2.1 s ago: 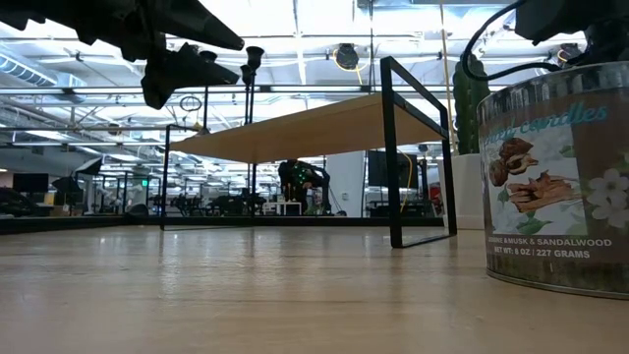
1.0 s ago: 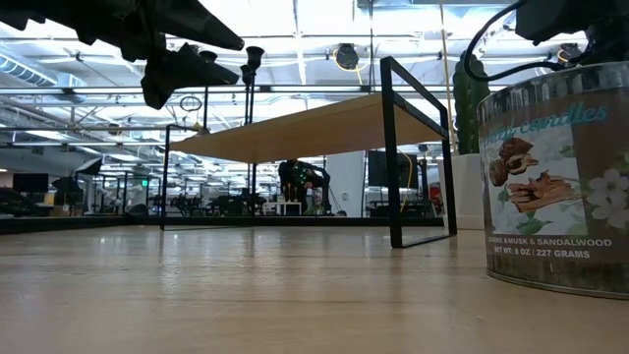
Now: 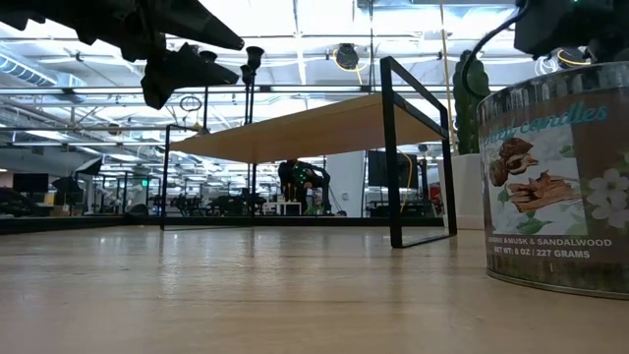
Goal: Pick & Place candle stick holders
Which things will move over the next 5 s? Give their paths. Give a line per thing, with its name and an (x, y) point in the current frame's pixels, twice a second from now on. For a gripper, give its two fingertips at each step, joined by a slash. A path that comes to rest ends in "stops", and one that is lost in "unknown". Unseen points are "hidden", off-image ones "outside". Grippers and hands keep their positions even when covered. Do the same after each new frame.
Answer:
candle tin with orange fruit label: hidden hidden hidden (490, 0) (436, 0) (391, 23) (389, 62) (393, 75) (395, 79) stops
robot's left gripper: (238, 78)/(241, 47) (237, 78)/(241, 47) (237, 79)/(241, 47) (236, 83)/(239, 53) (235, 84)/(239, 54) (240, 78)/(244, 48) (254, 27)/outside (237, 11)/outside (200, 11)/outside stops
robot's right gripper: outside outside outside (560, 24)/(560, 24) outside (402, 28)/(402, 28) (401, 81)/(401, 81) (405, 87)/(405, 87) (407, 93)/(407, 93) (403, 92)/(403, 93) (396, 89)/(397, 90)

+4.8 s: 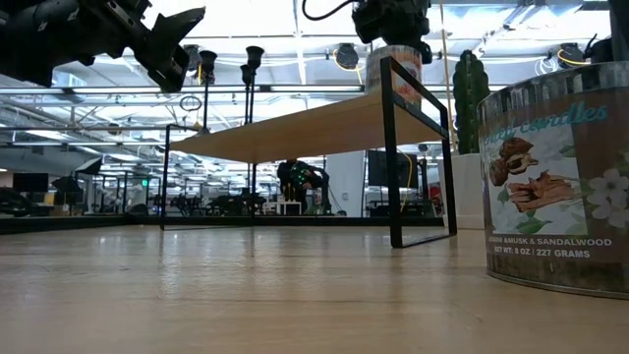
robot's left gripper: (200, 13)/outside (201, 14)/outside (201, 14)/outside (200, 14)/outside (211, 26)/outside (219, 36)/outside (219, 40)/outside outside (154, 16)/outside outside outside
robot's right gripper: (399, 90)/(399, 90) (394, 88)/(395, 90) (390, 63)/(392, 67) (404, 10)/(404, 11) outside (504, 4)/(504, 4) (499, 16)/(499, 16) (516, 10)/(516, 10) (521, 17)/(521, 17) (509, 36)/(509, 36) (506, 48)/(506, 48)

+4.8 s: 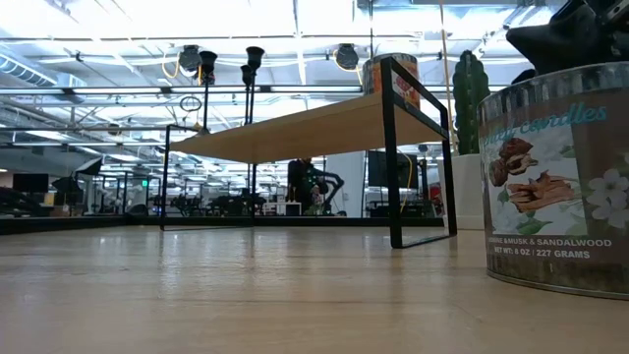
silver candle tin with orange label: hidden hidden hidden hidden hidden hidden hidden (15, 0) (150, 7) (281, 19) (303, 55)
robot's left gripper: outside outside outside outside outside outside outside outside outside (275, 19)/(275, 19) (276, 53)/(276, 53)
robot's right gripper: (507, 40)/(507, 41) (505, 56)/(505, 56) (505, 56)/(504, 57) (504, 57)/(504, 57) (499, 61)/(499, 61) (499, 61)/(499, 61) (499, 61)/(499, 61) (499, 63)/(499, 63) (499, 70)/(499, 70) stops

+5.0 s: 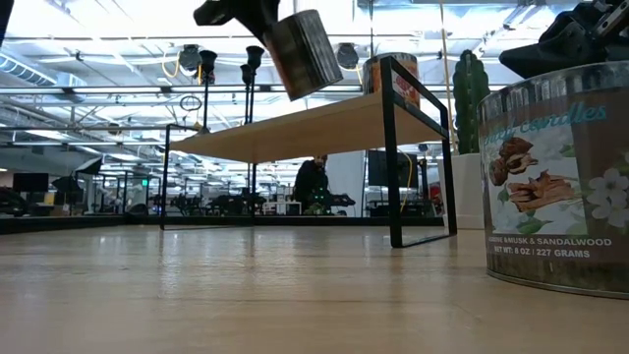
silver candle tin with orange label: (303, 55) (303, 64) (308, 71) (304, 76) (301, 82) (299, 86) (299, 86) (307, 86) (319, 84) (331, 83) (331, 83)
robot's left gripper: (276, 53)/(276, 53) (274, 61)/(274, 61) (278, 69)/(278, 69) (277, 75)/(279, 74) (273, 65)/(283, 60) (248, 40)/(256, 36) (244, 86)/(254, 85) (265, 100)/(275, 97) (265, 98)/(274, 95) (291, 83)/(301, 76) (314, 91)/(325, 85)

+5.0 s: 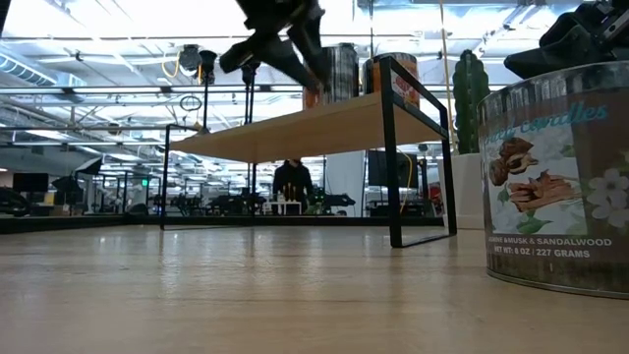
silver candle tin with orange label: (330, 83) (337, 92) stops
robot's left gripper: (315, 90)/(326, 83) (317, 97)/(327, 92) (295, 87)/(304, 80) (265, 93)/(275, 83) (246, 94)/(255, 81) (195, 98)/(199, 87) (168, 93)/(166, 81) (165, 104)/(160, 94) (141, 87)/(134, 74) (130, 86)/(121, 74) (127, 95)/(119, 83)
robot's right gripper: (505, 74)/(505, 75) (505, 74)/(505, 75) (505, 74)/(505, 75) (524, 38)/(523, 38) outside outside outside (537, 9)/(537, 9) (542, 13)/(538, 26) (574, 44)/(558, 80) (529, 73)/(524, 107)

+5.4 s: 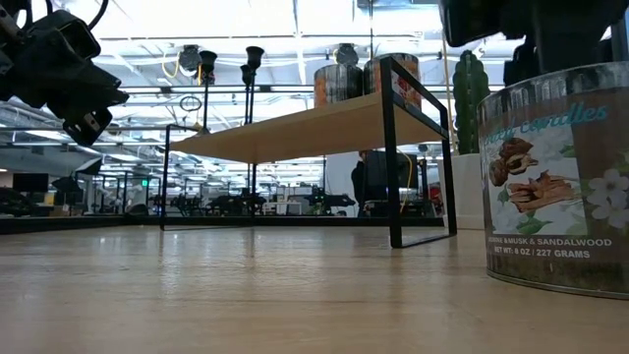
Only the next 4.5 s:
candle tin with brown sandalwood label: (588, 180) (588, 180) (588, 180) (588, 180) (593, 181) (566, 108) (429, 31) hidden (337, 8) (351, 48)
robot's right gripper: (535, 112)/(532, 143) (549, 127)/(546, 165) (549, 130)/(543, 163) (549, 155)/(543, 187) (545, 160)/(543, 175) (544, 167)/(544, 168) (411, 25)/(411, 25) outside (351, 20)/(351, 21) (354, 59)/(354, 59)

